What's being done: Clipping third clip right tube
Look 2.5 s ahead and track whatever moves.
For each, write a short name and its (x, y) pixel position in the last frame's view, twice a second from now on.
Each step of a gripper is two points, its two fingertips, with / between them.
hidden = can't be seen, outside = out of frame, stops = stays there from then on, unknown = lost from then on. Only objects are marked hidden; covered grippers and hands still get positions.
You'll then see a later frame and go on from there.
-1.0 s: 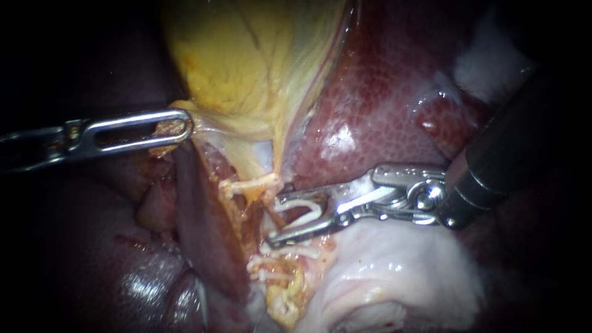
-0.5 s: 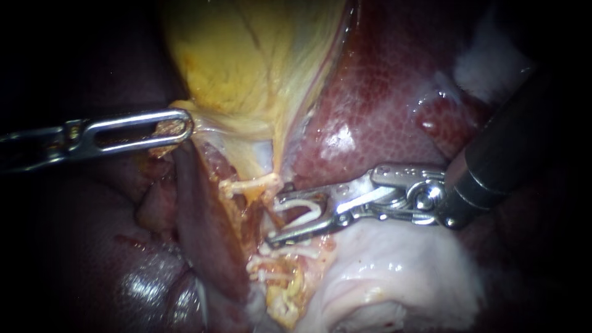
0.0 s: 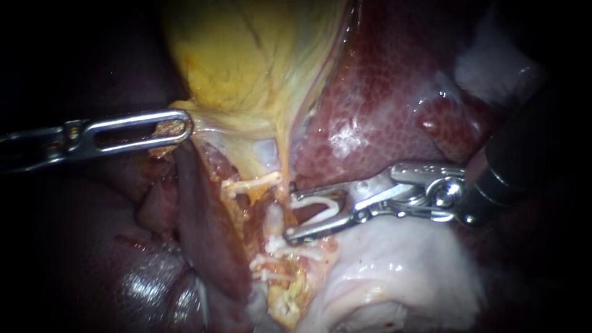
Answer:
white surgical clip: (313, 212) (327, 203) (304, 205) (297, 210) (290, 215) (283, 219)
right gripper: (290, 197)/(286, 238) (299, 190)/(302, 228) (280, 192)/(278, 228) (274, 196)/(270, 233) (268, 200)/(263, 238) (262, 204)/(256, 243)

